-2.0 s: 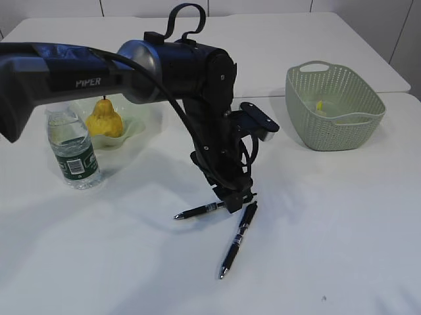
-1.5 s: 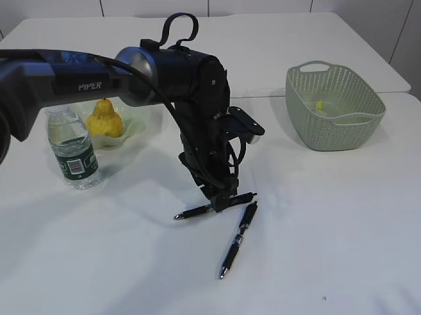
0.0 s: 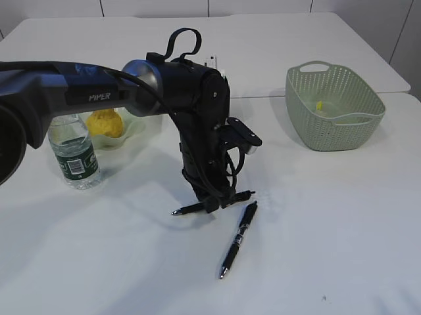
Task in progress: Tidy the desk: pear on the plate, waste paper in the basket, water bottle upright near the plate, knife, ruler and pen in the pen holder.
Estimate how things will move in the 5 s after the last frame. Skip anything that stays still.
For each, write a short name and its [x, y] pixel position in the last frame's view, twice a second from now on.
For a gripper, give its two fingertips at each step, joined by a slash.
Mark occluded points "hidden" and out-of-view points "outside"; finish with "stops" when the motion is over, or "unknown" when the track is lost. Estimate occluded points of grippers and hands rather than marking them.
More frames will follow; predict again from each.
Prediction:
black ballpoint pen: [214, 203] [213, 194] [234, 135] [229, 84] [215, 29] [206, 7] hidden hidden hidden hidden [226, 24]
robot's left gripper: [206, 194]/[213, 202] [206, 194]/[208, 197] [227, 131]/[230, 134] [231, 77]/[235, 80] [206, 22]/[211, 24] outside outside outside outside outside [224, 11]/[229, 12]

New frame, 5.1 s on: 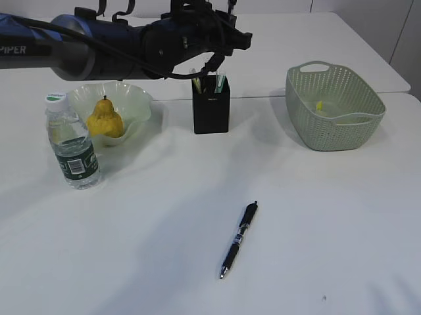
black ballpoint pen: [226, 24] [217, 35] [211, 43] [204, 47] [198, 45] [199, 45] [203, 53] [206, 61] [209, 70] [212, 80] [213, 88]
robot's left gripper: [224, 14]/[229, 14] [213, 31]/[218, 32] [205, 37]/[209, 38] [198, 43]/[203, 44] [193, 42]/[197, 42] [193, 42]/[198, 42] [199, 46]/[204, 47] [201, 61]/[206, 61] [205, 63]/[210, 64] [203, 67]/[212, 69] [202, 63]/[213, 65]

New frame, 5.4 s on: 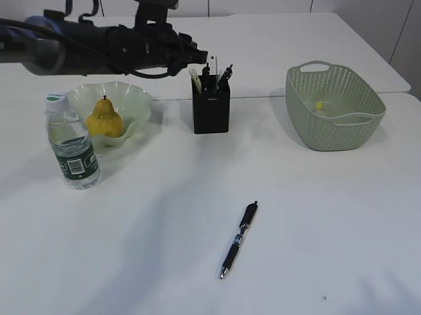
robot's left gripper: [181, 41]/[192, 43] [154, 9]/[166, 16] [95, 3]/[110, 7] outside outside outside outside outside outside outside outside
robot's right gripper: outside outside outside outside [337, 220]/[366, 224] [276, 211]/[311, 224] [251, 195]/[282, 209] [235, 207]/[267, 213] [235, 217]/[267, 224] [232, 230]/[263, 237] [231, 232]/[262, 239]

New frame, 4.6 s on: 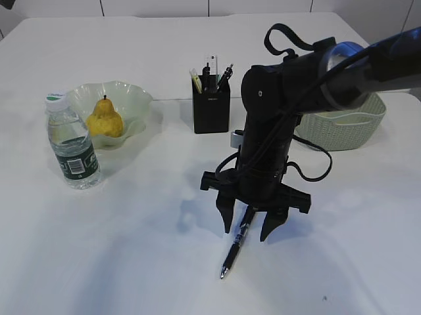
robot's right gripper: [232, 230]/[263, 237] [231, 231]/[262, 238] [229, 228]/[259, 235] [227, 223]/[257, 229] [228, 221]/[258, 226] [228, 220]/[257, 225] [228, 223]/[258, 226] [224, 221]/[253, 225] [221, 224]/[250, 231] [221, 225]/[249, 232] [224, 225]/[252, 229]

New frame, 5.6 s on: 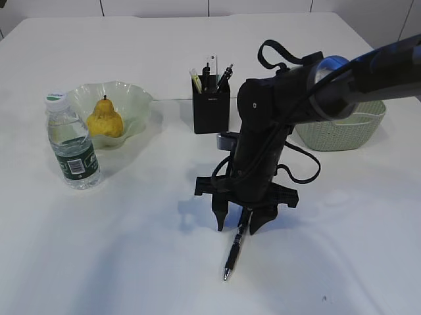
black ballpoint pen: [237, 241] [237, 242] [237, 243] [252, 219] [245, 174] [230, 94] [223, 48] [224, 42] [220, 35] [212, 29] [211, 46]
robot's right gripper: [224, 229]/[253, 232] [224, 234]/[244, 239] [239, 237]/[247, 238] [253, 215]/[260, 213] [244, 172]/[250, 169] [229, 91]/[236, 89] [225, 48]/[232, 45] [227, 36]/[234, 33] [215, 37]/[221, 35] [213, 27]/[219, 26] [211, 52]/[216, 51]

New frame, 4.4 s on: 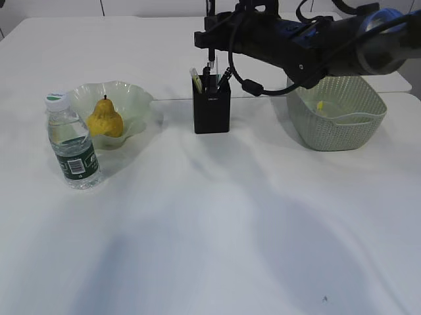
black ballpoint pen: [212, 28] [211, 44] [210, 60] [209, 71] [205, 85] [199, 88] stops
robot's right gripper: [214, 27]/[220, 25] [211, 49]/[217, 48] [213, 57]/[219, 56] [214, 63]/[220, 62] [214, 73]/[228, 70] [226, 33]/[242, 30] [262, 0]/outside outside outside stops

